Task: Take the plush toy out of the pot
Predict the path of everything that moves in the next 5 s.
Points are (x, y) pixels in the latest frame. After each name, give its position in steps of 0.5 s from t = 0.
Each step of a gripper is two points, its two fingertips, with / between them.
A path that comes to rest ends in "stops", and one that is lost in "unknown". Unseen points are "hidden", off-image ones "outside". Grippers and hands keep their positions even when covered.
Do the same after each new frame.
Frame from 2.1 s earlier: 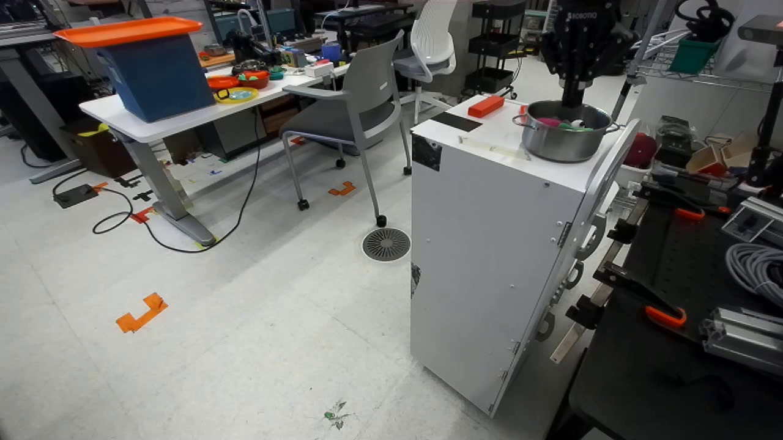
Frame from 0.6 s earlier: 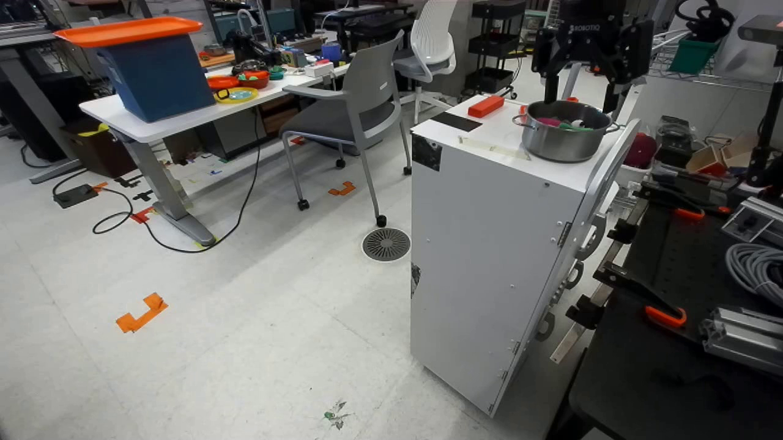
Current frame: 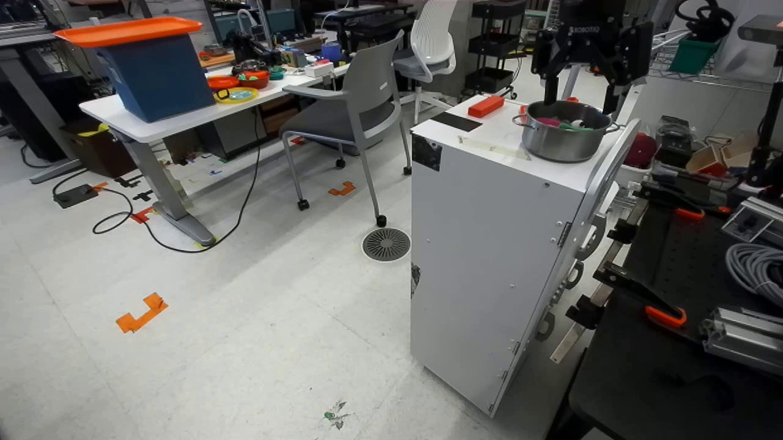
gripper: (552, 104)/(606, 112) (552, 112)/(606, 120) (549, 118)/(603, 126) (543, 116)/(596, 125) (534, 115)/(587, 125) stops

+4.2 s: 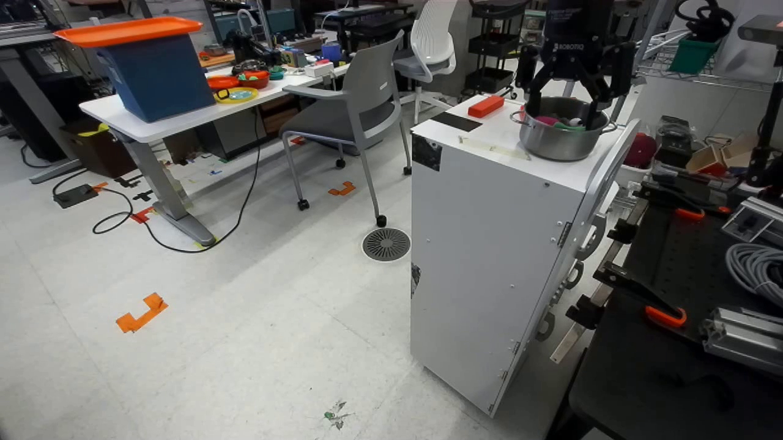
magenta plush radish with green leaves: (558, 126) (561, 128) (563, 130) (566, 131) (569, 133) (570, 133) (570, 130) (570, 124) (571, 117) (588, 84) (602, 52)
gripper: (535, 118)/(589, 128) (535, 117)/(588, 127) (536, 118)/(586, 127) (542, 123)/(574, 129) (550, 127)/(565, 130) (557, 128)/(558, 128) (555, 125)/(556, 125) (555, 115)/(556, 116) (559, 104)/(560, 104) (576, 67)/(577, 67) (595, 30)/(595, 31)

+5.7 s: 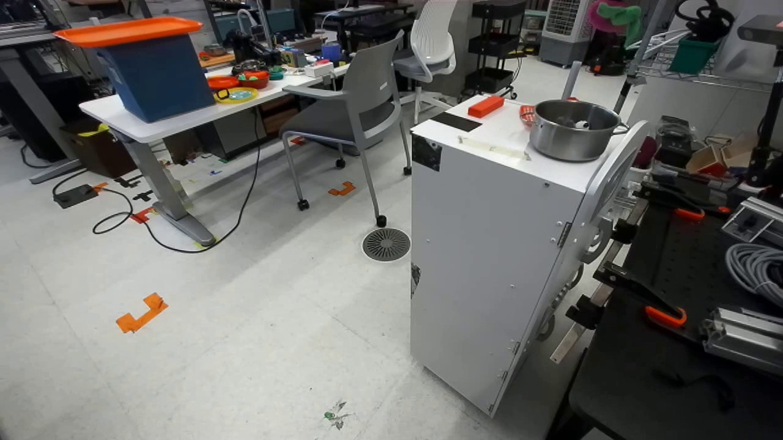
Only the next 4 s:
magenta plush radish with green leaves: (612, 17) (607, 17) (593, 31) (574, 52) (548, 84) (549, 100) (555, 103) stops
gripper: (613, 0)/(613, 1) (609, 2)/(609, 2) (596, 18)/(596, 18) (581, 29)/(581, 29) (577, 29)/(582, 34) (577, 18)/(588, 31) (574, 17)/(589, 31) (580, 11)/(599, 25) (582, 12)/(603, 26)

